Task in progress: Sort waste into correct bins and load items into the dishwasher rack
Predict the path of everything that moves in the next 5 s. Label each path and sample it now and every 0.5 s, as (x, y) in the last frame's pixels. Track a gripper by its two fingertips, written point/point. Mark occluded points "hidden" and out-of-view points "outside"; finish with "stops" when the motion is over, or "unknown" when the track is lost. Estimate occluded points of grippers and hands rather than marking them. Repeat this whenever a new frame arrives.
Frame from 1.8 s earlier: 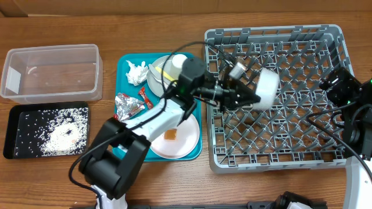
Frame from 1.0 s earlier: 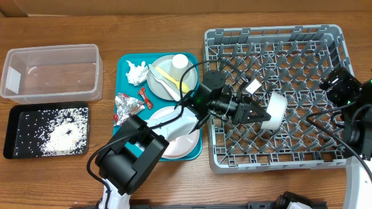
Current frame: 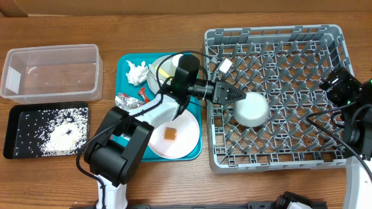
pink plate: (173, 132) (173, 132) (173, 132) (173, 132) (173, 132) (173, 132) (173, 132) (171, 132) (168, 132) (166, 131) (163, 126)
robot's left gripper: (245, 96)/(246, 96) (214, 88)/(231, 90) (133, 77)/(168, 78) (119, 116)/(150, 112) (161, 117)/(185, 119) (184, 135)/(206, 143) (182, 139)/(199, 147) (180, 144)/(195, 151) (188, 145)/(189, 145) (188, 143)/(188, 143) (185, 128)/(185, 128)

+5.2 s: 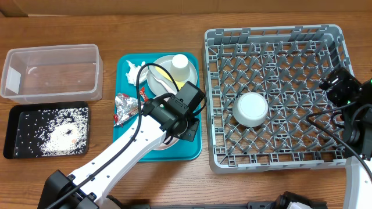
pink plate: (162, 124) (153, 122) (134, 116) (81, 118) (55, 117) (51, 107) (51, 102) (49, 101) (51, 94) (51, 96) (51, 103)
orange food piece: hidden hidden hidden hidden (54, 134) (52, 124) (53, 119) (53, 117) (57, 110) (58, 116) (58, 129)
robot's left gripper: (184, 129)/(184, 129) (176, 128)/(176, 128) (160, 117)/(160, 117) (105, 111)/(106, 111) (77, 104)/(77, 103) (70, 92)/(71, 91) (60, 94)/(60, 94) (58, 88)/(58, 88) (59, 88)/(59, 87) (62, 88)/(63, 88) (60, 95)/(60, 95)

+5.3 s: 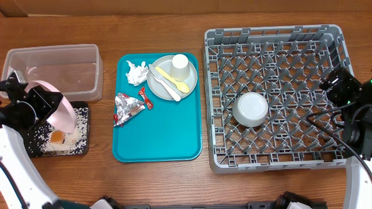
pink plate: (52, 107) (90, 114) (128, 121) (149, 129) (158, 131) stops
robot's left gripper: (62, 95)/(62, 95) (116, 104)/(116, 104) (157, 119)/(158, 119) (175, 128)/(175, 128) (174, 128)/(189, 129) (143, 124)/(175, 121) (59, 141)/(85, 114) (51, 144)/(75, 115) (50, 145)/(73, 115) stops
robot's right gripper: (332, 72)/(359, 95) (332, 72)/(359, 95) (332, 72)/(359, 95) (332, 72)/(359, 95) (332, 72)/(359, 95) (332, 72)/(359, 95) (324, 73)/(349, 95) (247, 90)/(268, 98) (178, 128)/(205, 121) (174, 132)/(198, 126) (164, 129)/(188, 121)

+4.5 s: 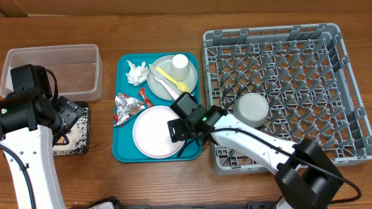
pink plate: (160, 132) (160, 132) (160, 132) (157, 133) (152, 126) (153, 99) (227, 55) (269, 29) (274, 28) (279, 33) (275, 40)
silver foil wrapper: (128, 108) (128, 108) (128, 108) (128, 108) (127, 106) (126, 101) stops
robot's right gripper: (174, 132)/(198, 126) (164, 129)/(188, 121) (167, 125)/(190, 118) (176, 124)/(183, 122) (175, 117)/(175, 117) (177, 92)/(177, 92) (266, 54)/(267, 54) (310, 29)/(310, 29) (306, 29)/(306, 29) (311, 33)/(312, 33) (306, 40)/(307, 40)

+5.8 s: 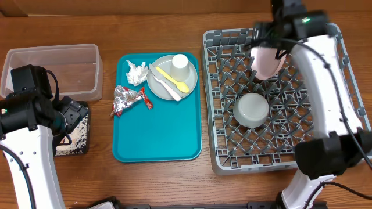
small red wrapper: (145, 98) (145, 98) (145, 98) (145, 98) (145, 98) (145, 99) hidden hidden (109, 71) (75, 90) (72, 97)
robot's left gripper: (56, 146)/(78, 116) (80, 130)/(107, 110) (118, 121)/(147, 113) (135, 110)/(162, 102) (137, 117)/(156, 105) (139, 108)/(155, 99) (145, 111)/(145, 111) (149, 105)/(149, 105) (109, 74)/(109, 74) (57, 79)/(63, 67) (76, 82)/(84, 66)
robot's right gripper: (259, 38)/(291, 41) outside/(331, 5) outside stops

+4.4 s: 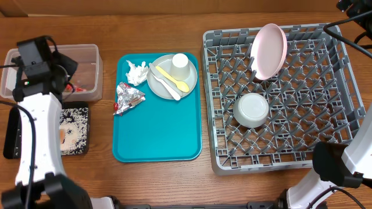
small red wrapper: (76, 88) (72, 97) stops
silver foil wrapper: (128, 98) (128, 98) (128, 98) (128, 98) (128, 98) hidden (126, 93) (125, 93) (124, 93) (123, 92) (120, 91)
robot's left gripper: (61, 73)/(66, 64) (68, 82)/(76, 66) (122, 96)/(145, 80) (123, 107)/(146, 92) (125, 108)/(144, 98) (133, 105)/(136, 103) (132, 98)/(132, 98) (127, 77)/(148, 68) (136, 87)/(153, 77) (144, 83)/(146, 83) (143, 75)/(143, 75)

